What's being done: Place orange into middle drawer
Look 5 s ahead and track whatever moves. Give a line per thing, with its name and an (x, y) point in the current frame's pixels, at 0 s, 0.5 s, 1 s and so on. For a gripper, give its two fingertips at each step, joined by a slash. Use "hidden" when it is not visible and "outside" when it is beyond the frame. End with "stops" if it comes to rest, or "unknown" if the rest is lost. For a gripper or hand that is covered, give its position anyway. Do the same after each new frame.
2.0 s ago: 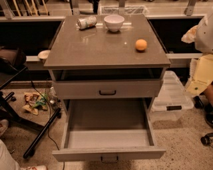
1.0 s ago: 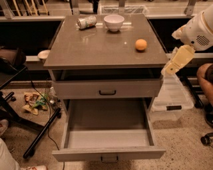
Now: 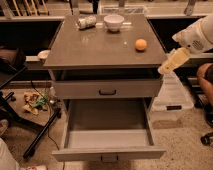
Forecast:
orange: (141, 45) (141, 45) (141, 45) (141, 45) (141, 45) (141, 45) (141, 45) (140, 45) (139, 45) (141, 45) (145, 43)
robot gripper with yellow fingers: (160, 72)/(161, 66) (152, 65)/(155, 60) (148, 63)/(152, 57) (144, 59)/(149, 52) (137, 54)/(143, 47) (134, 54)/(140, 46) (130, 53)/(137, 44) (132, 51)/(138, 44) (134, 49)/(138, 43) (135, 49)/(139, 42) (139, 49)/(143, 41)

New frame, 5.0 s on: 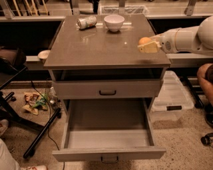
orange: (145, 43) (145, 46) (142, 52) (139, 70) (133, 83) (127, 93) (118, 103) (111, 108) (109, 110) (101, 116) (96, 120)
robot gripper with yellow fingers: (139, 49)/(143, 41) (138, 51)/(143, 43) (136, 59)/(140, 49) (132, 77)/(137, 65) (127, 91)/(132, 79) (121, 100)/(126, 89) (112, 110)/(117, 99) (105, 114)/(110, 104) (103, 116)/(108, 106) (96, 121)/(100, 113) (91, 125)/(95, 117)

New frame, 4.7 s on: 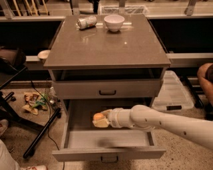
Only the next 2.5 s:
orange: (99, 118) (95, 121) (92, 123) (91, 124) (92, 126) (92, 127)
robot gripper with yellow fingers: (94, 123)/(98, 115) (90, 126)/(94, 118) (87, 127)/(91, 120) (86, 128)/(90, 121) (85, 131)/(89, 123) (85, 132)/(89, 124)

